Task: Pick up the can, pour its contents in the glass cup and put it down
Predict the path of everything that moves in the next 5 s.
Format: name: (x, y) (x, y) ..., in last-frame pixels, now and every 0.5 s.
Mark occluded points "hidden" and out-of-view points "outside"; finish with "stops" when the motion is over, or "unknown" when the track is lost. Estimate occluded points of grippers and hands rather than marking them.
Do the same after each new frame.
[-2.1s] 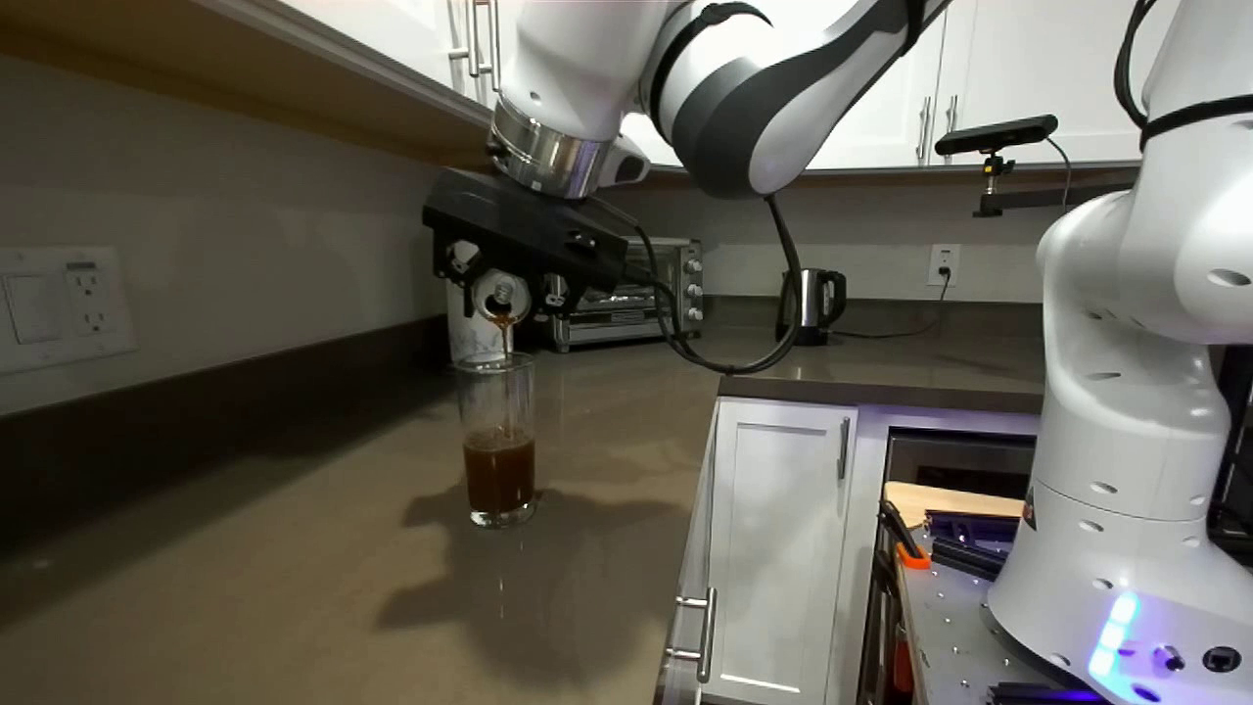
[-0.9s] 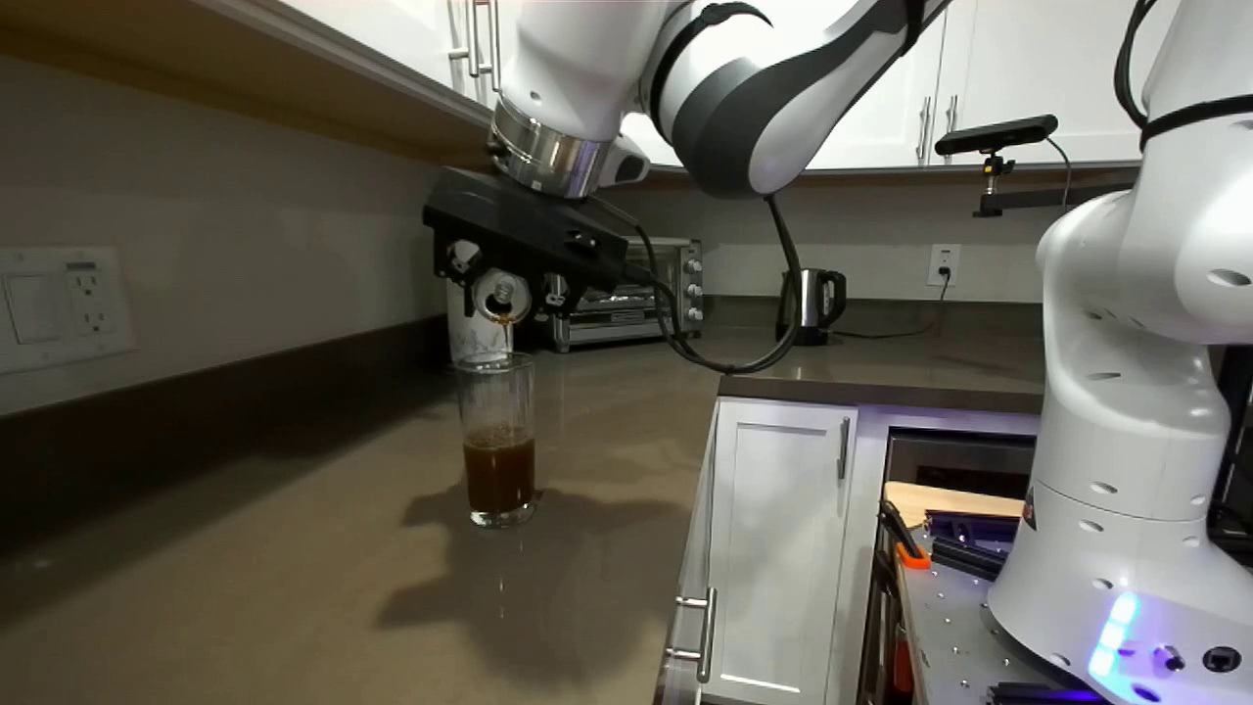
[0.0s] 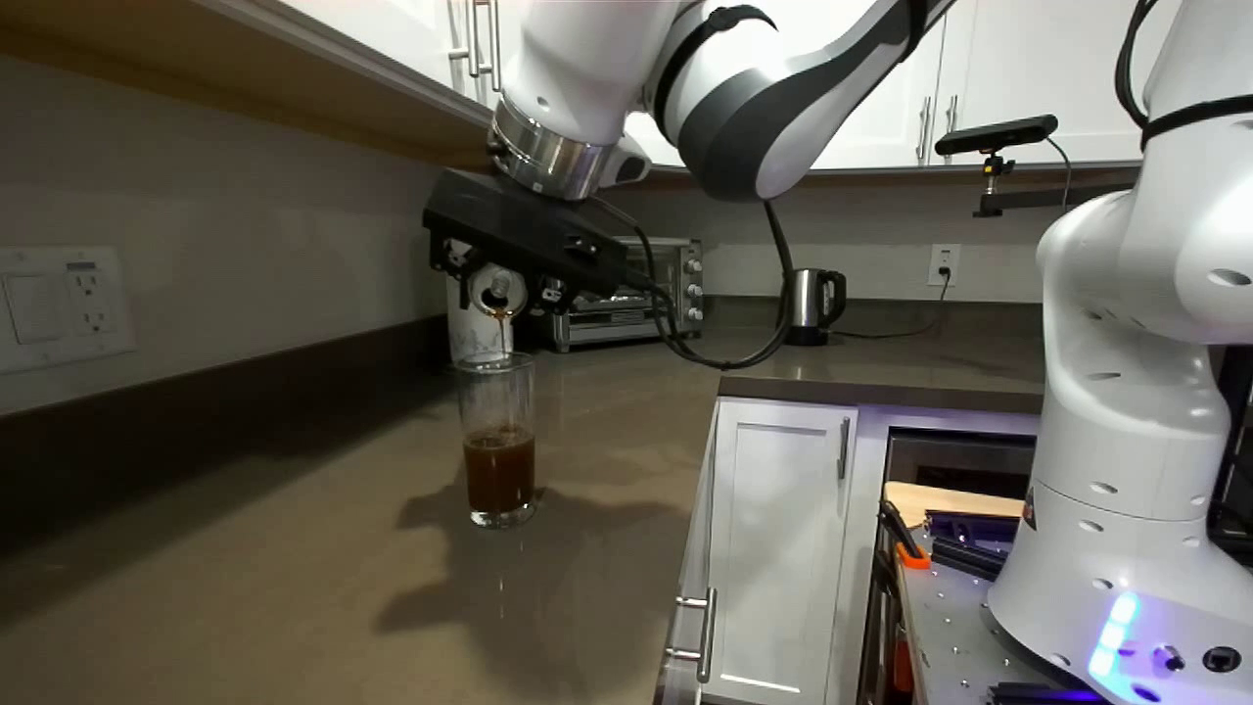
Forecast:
orange and white drink can: (503, 270) (498, 267) (496, 263) (494, 259) (493, 255) (497, 256) (503, 263) (505, 269) (504, 277) (516, 281) (527, 285)

